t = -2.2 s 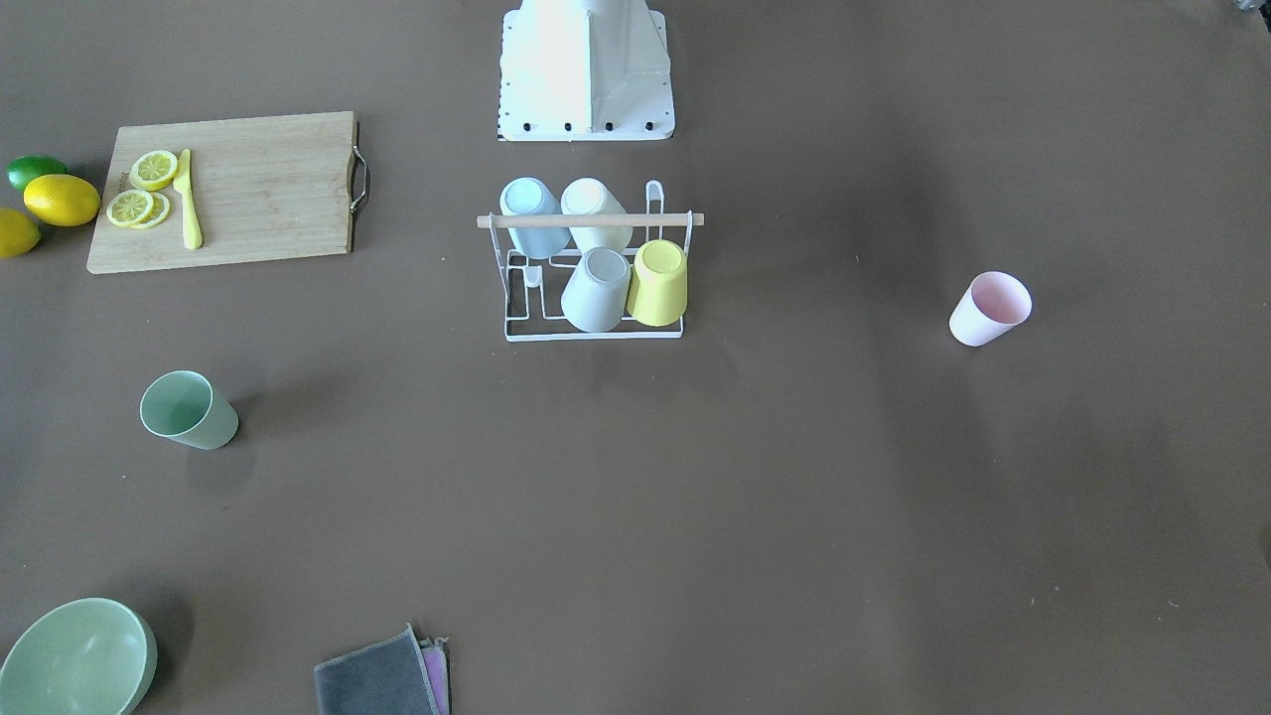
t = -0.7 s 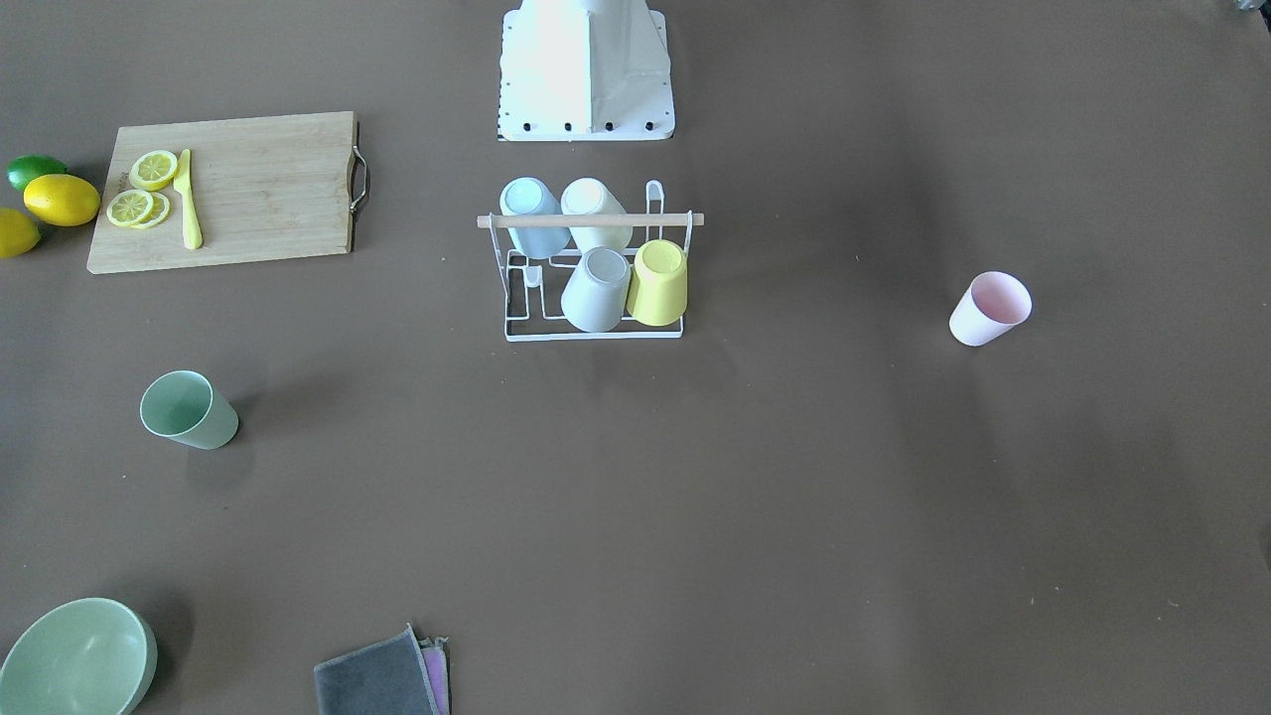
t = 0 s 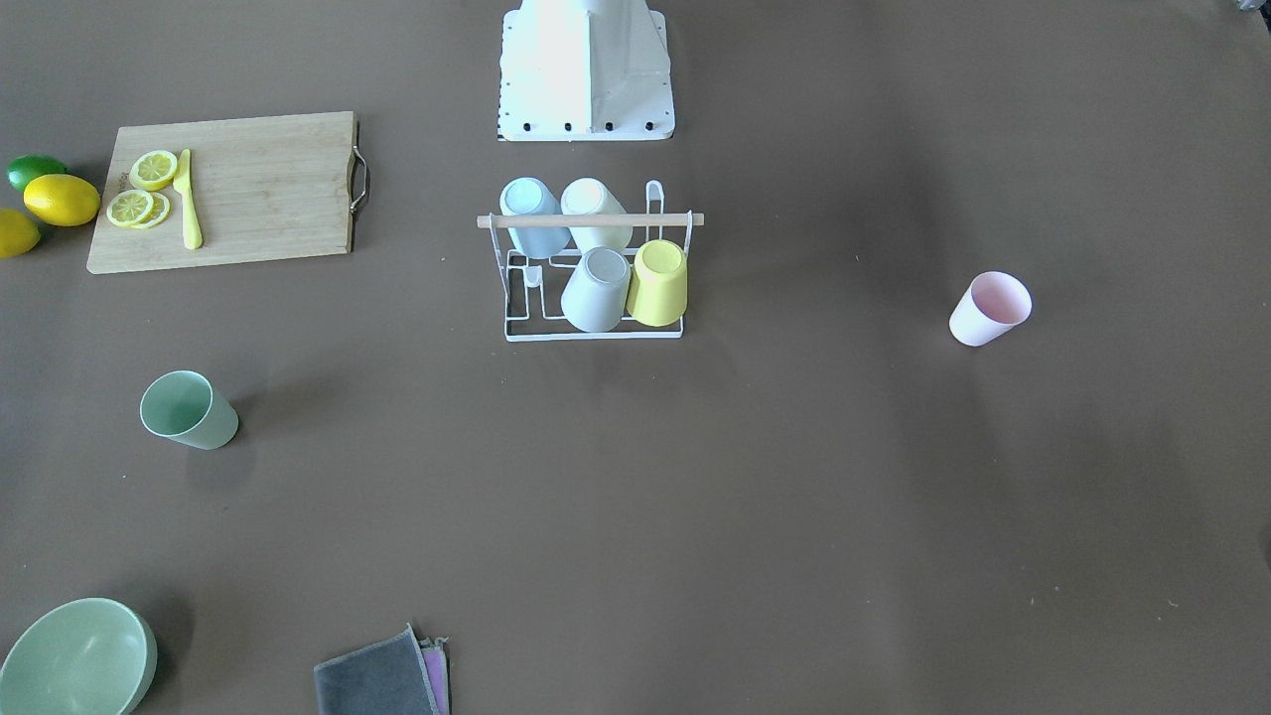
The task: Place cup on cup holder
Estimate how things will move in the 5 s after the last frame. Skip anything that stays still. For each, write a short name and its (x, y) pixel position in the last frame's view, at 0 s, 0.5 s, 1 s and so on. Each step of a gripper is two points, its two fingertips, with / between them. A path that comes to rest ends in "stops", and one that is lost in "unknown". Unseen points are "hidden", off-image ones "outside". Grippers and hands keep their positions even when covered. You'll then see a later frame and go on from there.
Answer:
robot's left gripper: outside outside outside outside outside/(1265, 313) outside/(1212, 315) (1261, 332)/(1170, 303) (1192, 332)/(1107, 307) (1145, 349)/(1065, 335) (1071, 351)/(996, 341) (1062, 347)/(988, 338)
robot's right gripper: outside outside outside (59, 340)/outside (168, 333)/(72, 372) (217, 352)/(129, 402) (245, 354)/(179, 417) (255, 362)/(219, 430) (257, 373)/(235, 443) (253, 377)/(236, 446) (243, 377)/(229, 446)

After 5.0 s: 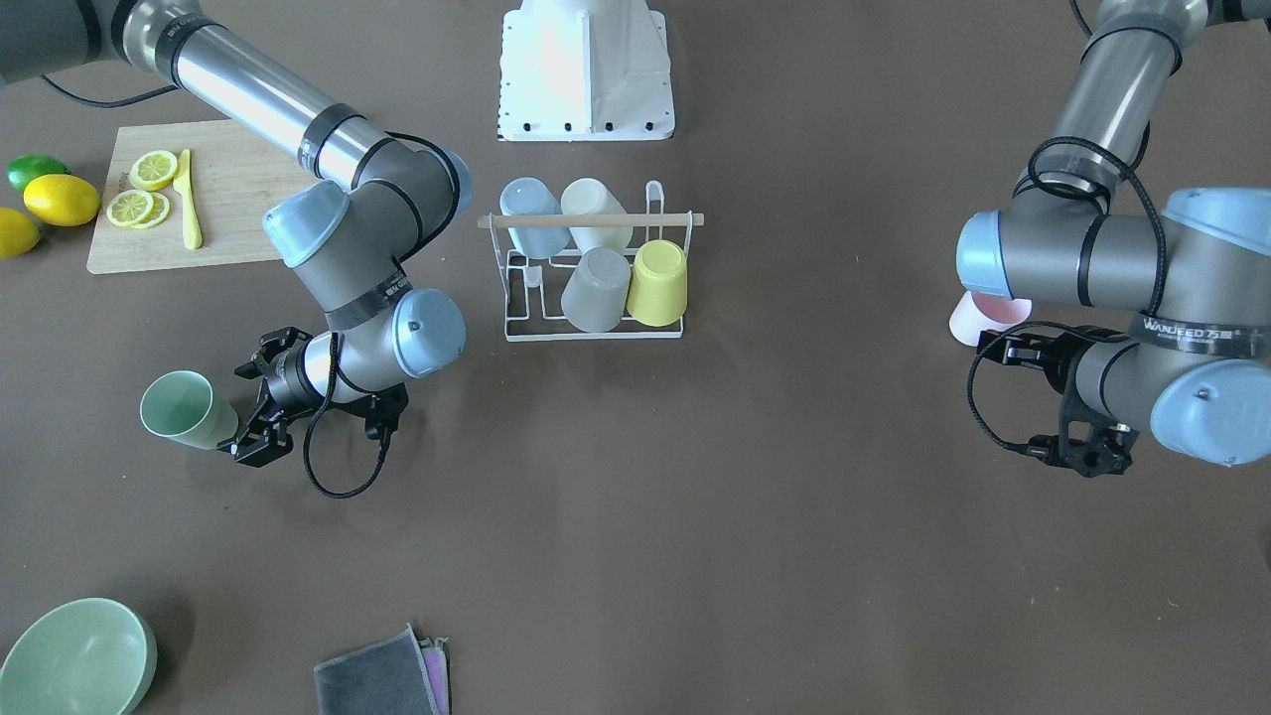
green cup: (189, 409) (189, 409) (188, 409) (182, 409) (163, 409) (145, 414) (125, 417) (95, 417) (75, 417) hidden hidden
robot's left gripper: (1061, 346)/(987, 337) (1039, 344)/(970, 339) (1011, 339)/(945, 333) (1009, 338)/(945, 328) (1008, 337)/(945, 326) (1005, 337)/(942, 325) (1001, 335)/(938, 323) (1003, 332)/(940, 319) (1004, 327)/(942, 314) (991, 314)/(946, 305) (1008, 296)/(959, 285)
robot's right gripper: (243, 377)/(229, 445) (227, 376)/(214, 445) (213, 381)/(201, 449) (198, 387)/(185, 455) (176, 389)/(160, 457) (163, 390)/(146, 455) (148, 403)/(135, 453) (127, 408)/(111, 461) (121, 387)/(98, 440) (137, 360)/(105, 415) (184, 337)/(156, 394)

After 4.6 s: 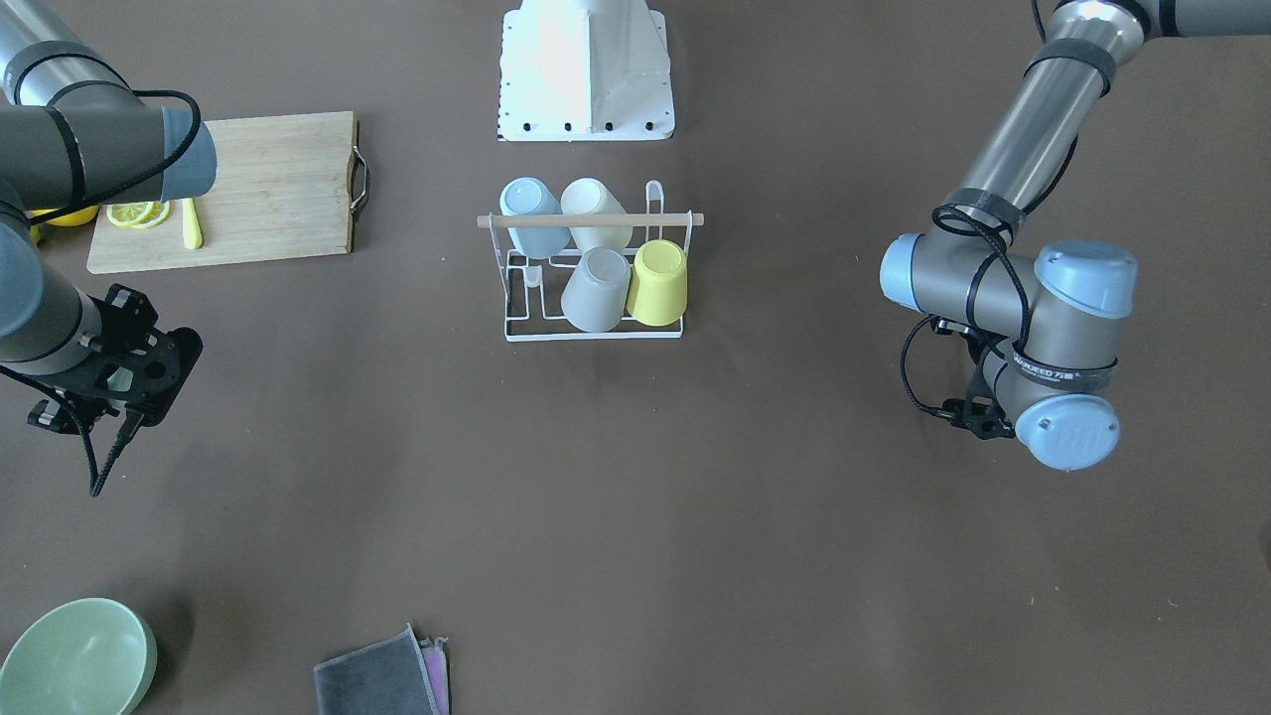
green cup: hidden hidden hidden (247, 353) (304, 339) (380, 313) (446, 286) (489, 262) (515, 245) (524, 245) (529, 248)
pink cup: hidden hidden hidden (1038, 229) (1039, 249) (1020, 306) (980, 303) (916, 250) (843, 198) (788, 159) (736, 122)
robot's left gripper: (993, 308)/(947, 299) (1018, 295)/(968, 284) (1036, 276)/(985, 261) (1050, 254)/(996, 238) (1073, 288)/(1015, 265) (1057, 347)/(995, 316) (992, 362)/(928, 321) (941, 295)/(889, 245) (859, 245)/(817, 191) (773, 204)/(734, 149) (717, 145)/(676, 90)
robot's right gripper: (148, 354)/(115, 409) (194, 331)/(167, 389) (221, 339)/(202, 397) (273, 335)/(254, 394) (339, 308)/(318, 369) (415, 287)/(388, 348) (476, 263)/(448, 325) (521, 239)/(499, 298) (543, 223)/(527, 280) (552, 222)/(536, 277) (558, 230)/(543, 285)

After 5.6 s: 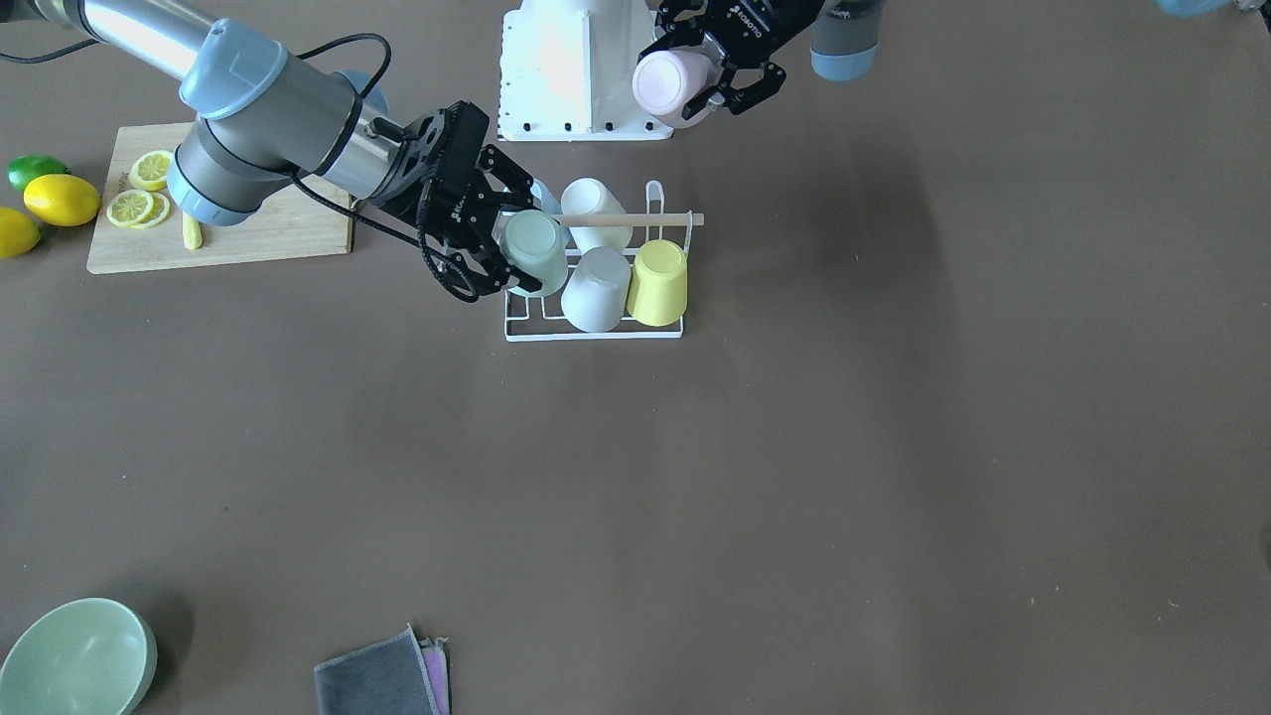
green cup: (534, 252) (535, 255) (536, 259) (534, 267) (532, 275) stops
pink cup: (675, 79) (673, 101) (670, 122) (661, 135) (651, 147) (645, 160) (646, 173) (648, 186) (650, 200) stops
robot's left gripper: (680, 116)/(640, 73) (684, 136)/(644, 97) (680, 148)/(637, 111) (662, 160)/(618, 124) (655, 177)/(611, 142) (656, 189)/(612, 155) (656, 197)/(613, 164) (658, 201)/(615, 171) (672, 201)/(612, 161) (676, 187)/(613, 143) (678, 179)/(613, 129)
robot's right gripper: (559, 232)/(543, 286) (560, 237)/(543, 290) (561, 237)/(544, 291) (560, 240)/(540, 293) (558, 227)/(531, 299) (558, 226)/(531, 299) (556, 228)/(528, 301) (552, 224)/(520, 299) (524, 186)/(482, 266) (395, 192)/(327, 273) (170, 263)/(67, 321)

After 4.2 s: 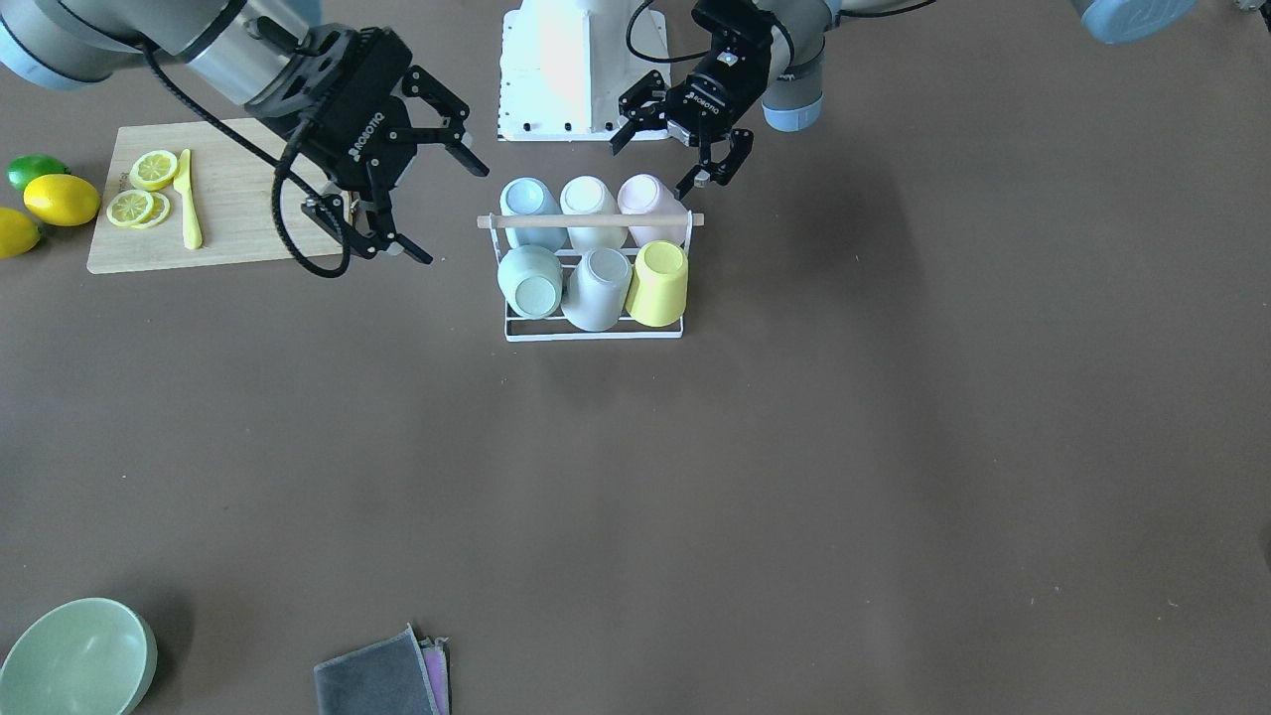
robot's left gripper: (672, 197)/(612, 156) (675, 175)/(610, 127) (700, 219)/(635, 164) (823, 331)/(745, 278) (871, 376)/(793, 335) (899, 366)/(829, 328) (986, 359)/(912, 330) (1132, 331)/(1051, 318) (1246, 291)/(1164, 291) outside/(1258, 263) outside
robot's right gripper: (481, 179)/(430, 260) (306, 216)/(221, 288) (46, 281)/outside outside outside outside outside outside stops

